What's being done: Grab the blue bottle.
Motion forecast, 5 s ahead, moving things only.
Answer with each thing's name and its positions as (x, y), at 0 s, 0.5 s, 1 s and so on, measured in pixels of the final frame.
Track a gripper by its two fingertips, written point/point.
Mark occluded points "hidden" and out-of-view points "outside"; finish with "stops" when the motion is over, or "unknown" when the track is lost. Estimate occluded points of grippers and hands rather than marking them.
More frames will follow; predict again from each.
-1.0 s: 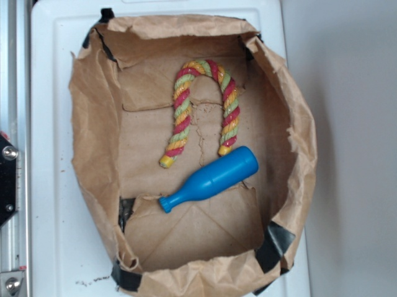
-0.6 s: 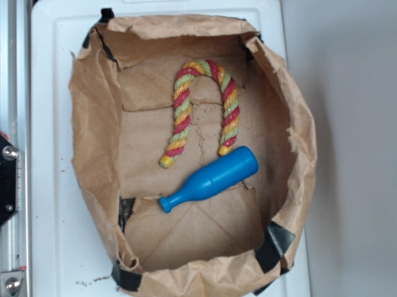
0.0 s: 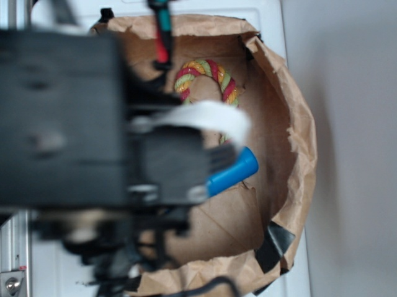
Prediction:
blue plastic bottle: (213, 178) (213, 178) (213, 178) (213, 178) (213, 178) (213, 178) (213, 178) (213, 178) (213, 178) (231, 185) (239, 181)
black robot gripper: (93, 192)/(112, 255) (153, 148)/(167, 208) (172, 144)/(188, 204) (192, 140)/(209, 199) (183, 138)/(207, 195) (174, 134)/(203, 190) (164, 147)/(192, 202) (168, 170)/(192, 222) (179, 171)/(202, 222) (218, 174)/(234, 215) (226, 169)/(241, 207)

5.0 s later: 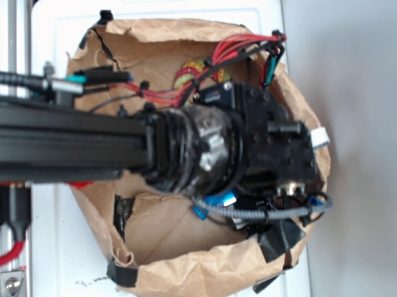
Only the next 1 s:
blue plastic bottle: (239, 181) (236, 137) (212, 105)
black robot gripper: (226, 169)/(241, 207) (213, 129)/(234, 171) (181, 94)/(202, 146)

